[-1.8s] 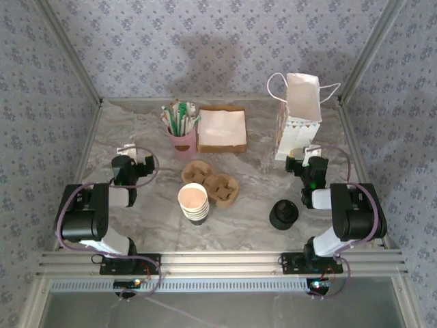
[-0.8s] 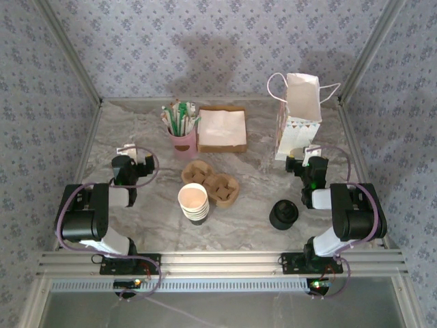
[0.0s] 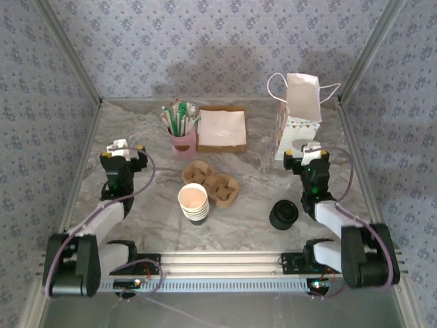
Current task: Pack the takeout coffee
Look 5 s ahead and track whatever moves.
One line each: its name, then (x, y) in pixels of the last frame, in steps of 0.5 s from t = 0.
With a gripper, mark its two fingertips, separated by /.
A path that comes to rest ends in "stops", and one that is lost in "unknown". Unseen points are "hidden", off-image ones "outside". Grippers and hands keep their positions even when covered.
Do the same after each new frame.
robot's left gripper: (112, 151)/(137, 147) (101, 155)/(124, 142) (114, 172)/(134, 160) (147, 194)/(158, 183) (164, 213)/(169, 206) (168, 219)/(172, 212) (171, 217)/(174, 210) (172, 216)/(175, 209) (172, 215)/(176, 208) (173, 211)/(176, 203) (174, 212)/(176, 204)
robot's right gripper: (290, 150)/(316, 150) (296, 143)/(324, 145) (288, 152)/(311, 156) (241, 165)/(258, 163) (209, 184)/(221, 178) (200, 188)/(209, 182) (200, 189)/(206, 185) (200, 189)/(203, 187) (201, 189)/(201, 189) stops

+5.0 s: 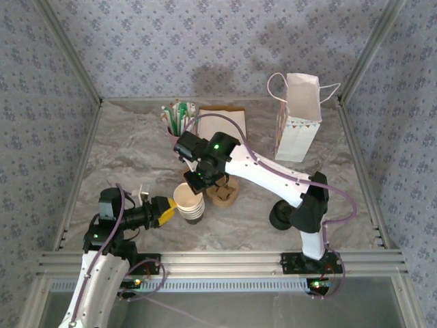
white paper cup: (188, 199) (188, 198) (188, 194) (190, 182) (207, 182) (234, 201) (238, 212) (233, 210) stops
robot's left gripper: (174, 212)/(176, 204) (174, 212)/(176, 204) (174, 212)/(176, 204) (173, 208)/(176, 200) (165, 200)/(173, 188) (164, 186)/(179, 178) (187, 181)/(210, 182) (191, 177)/(214, 179) (202, 179)/(225, 184) (218, 184)/(241, 191) (223, 184)/(246, 192)
robot's right gripper: (198, 187)/(199, 187) (198, 187)/(199, 187) (198, 184)/(199, 183) (196, 174)/(197, 174) (217, 162)/(218, 162) (251, 195)/(252, 195) (250, 204)/(250, 204) (242, 201)/(249, 199) (255, 197)/(279, 195) (281, 202)/(308, 210) (282, 199)/(306, 212)

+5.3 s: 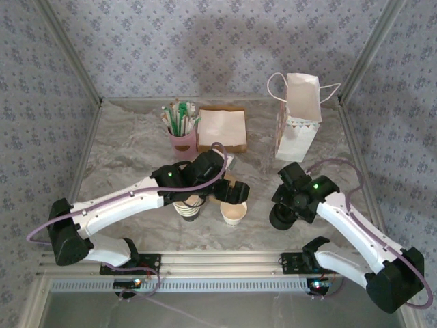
robot's left gripper: (223, 184)/(246, 191) (223, 184)/(246, 191) (223, 184)/(246, 191) (222, 184)/(245, 192) (222, 184)/(245, 192) (223, 185)/(246, 192) (234, 192)/(247, 196) (238, 194)/(250, 198) (240, 193)/(252, 197) (240, 193)/(252, 196) (244, 193)/(255, 196)

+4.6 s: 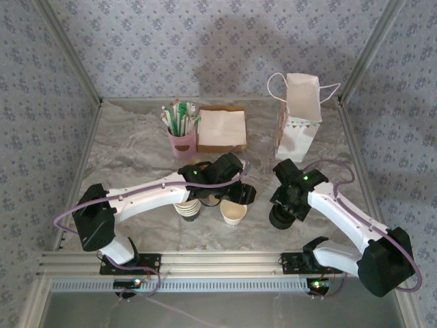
black cup lid: (285, 211) (288, 209) (290, 206) (292, 204) (292, 204) (292, 204) (292, 204) (293, 202) (294, 196) (268, 194) (242, 202)
robot's left gripper: (240, 193)/(253, 196) (246, 193)/(257, 196) (259, 195)/(268, 197) (266, 199)/(274, 200) (271, 201)/(279, 202) (272, 202)/(280, 202) (271, 204)/(278, 204) (270, 202)/(279, 202) (260, 175)/(276, 176) (207, 162)/(228, 165) (176, 169)/(199, 171)
robot's right gripper: (278, 203)/(295, 214) (282, 201)/(297, 212) (287, 195)/(301, 207) (288, 194)/(302, 207) (288, 194)/(301, 207) (289, 194)/(302, 207) (289, 194)/(301, 208) (294, 190)/(307, 203) (292, 185)/(307, 196) (261, 187)/(279, 192) (231, 198)/(250, 198)

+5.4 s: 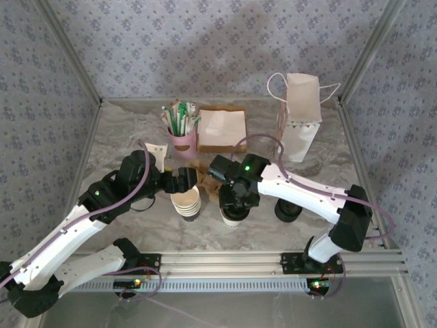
robot's left gripper: (172, 170)/(195, 172) (172, 171)/(195, 172) (171, 172)/(194, 173) (171, 172)/(194, 173) (171, 171)/(194, 173) (172, 171)/(196, 173) (173, 172)/(196, 173) (173, 171)/(196, 172) (179, 173)/(199, 174) (197, 183)/(213, 188) (182, 176)/(202, 178)
robot's right gripper: (228, 204)/(247, 203) (225, 206)/(244, 204) (224, 206)/(243, 205) (224, 206)/(242, 205) (224, 207)/(242, 206) (223, 207)/(242, 206) (223, 207)/(243, 206) (222, 208)/(245, 206) (227, 202)/(251, 201) (239, 212)/(258, 210) (222, 209)/(245, 199)

